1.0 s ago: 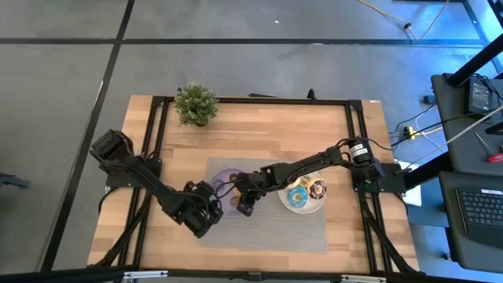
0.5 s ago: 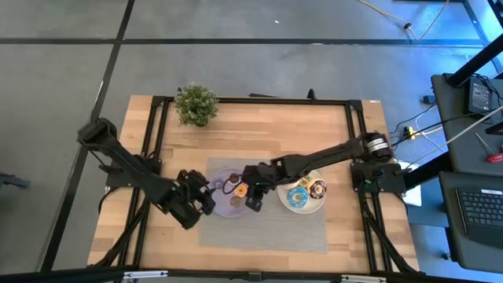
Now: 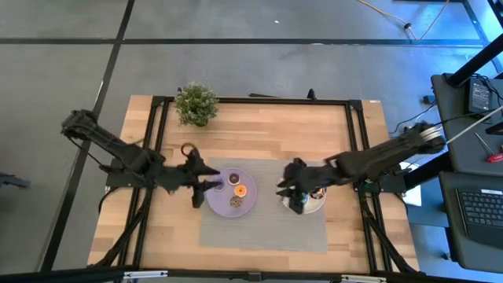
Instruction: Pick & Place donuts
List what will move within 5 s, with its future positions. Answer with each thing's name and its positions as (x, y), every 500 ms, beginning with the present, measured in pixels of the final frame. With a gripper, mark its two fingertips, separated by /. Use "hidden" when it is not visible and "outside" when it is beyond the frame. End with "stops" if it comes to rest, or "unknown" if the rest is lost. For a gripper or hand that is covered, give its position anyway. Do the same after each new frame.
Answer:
robot's left gripper: (221, 175)/(222, 183) (209, 151)/(211, 158) (205, 148)/(207, 154) (197, 147)/(197, 154) (188, 142)/(188, 149) (193, 146)/(192, 152) (199, 152)/(198, 157) stops
robot's right gripper: (276, 193)/(277, 186) (300, 187)/(299, 180) (316, 185)/(312, 179) (324, 182)/(320, 175) (332, 178)/(328, 172) (330, 180)/(326, 173) (328, 181)/(324, 174) (323, 182)/(320, 176) stops

